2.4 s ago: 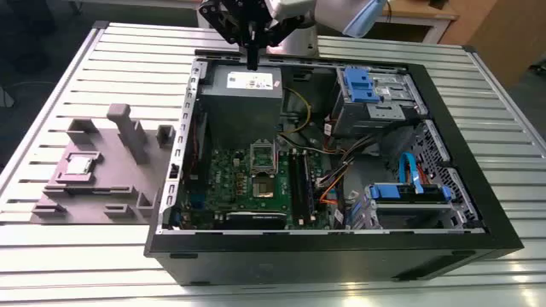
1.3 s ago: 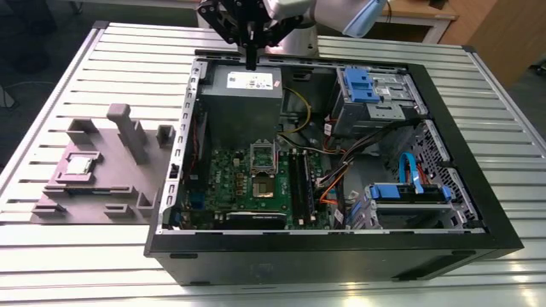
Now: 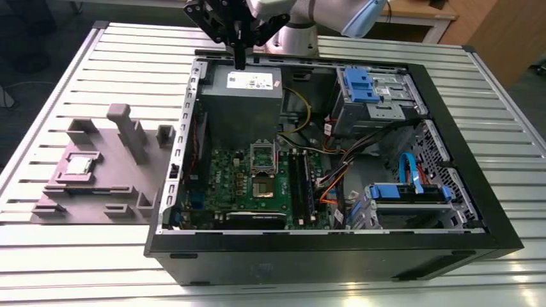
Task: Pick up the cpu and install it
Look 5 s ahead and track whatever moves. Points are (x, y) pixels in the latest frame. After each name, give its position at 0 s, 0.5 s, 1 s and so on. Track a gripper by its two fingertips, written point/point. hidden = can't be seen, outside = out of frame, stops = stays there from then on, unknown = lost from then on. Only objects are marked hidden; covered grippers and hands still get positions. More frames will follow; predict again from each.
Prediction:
gripper: (241, 70)/(241, 70) (236, 70)/(236, 70) (231, 70)/(230, 70) (225, 70)/(225, 70) (211, 70)/(211, 70) (204, 70)/(204, 70) (197, 70)/(197, 70) (191, 70)/(191, 70) (185, 70)/(185, 70) (178, 70)/(178, 70) (171, 70)/(171, 70)

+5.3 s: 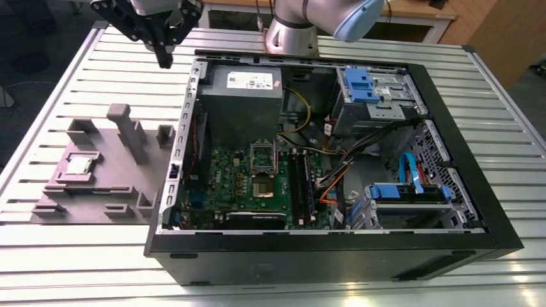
gripper: (168, 70)/(168, 70) (162, 70)/(162, 70) (156, 71)/(155, 71) (149, 71)/(149, 71) (143, 71)/(143, 71) (135, 72)/(135, 72) (126, 72)/(125, 72) (122, 72)/(122, 72) (122, 72)/(122, 72) (117, 73)/(116, 73) (109, 74)/(108, 74)

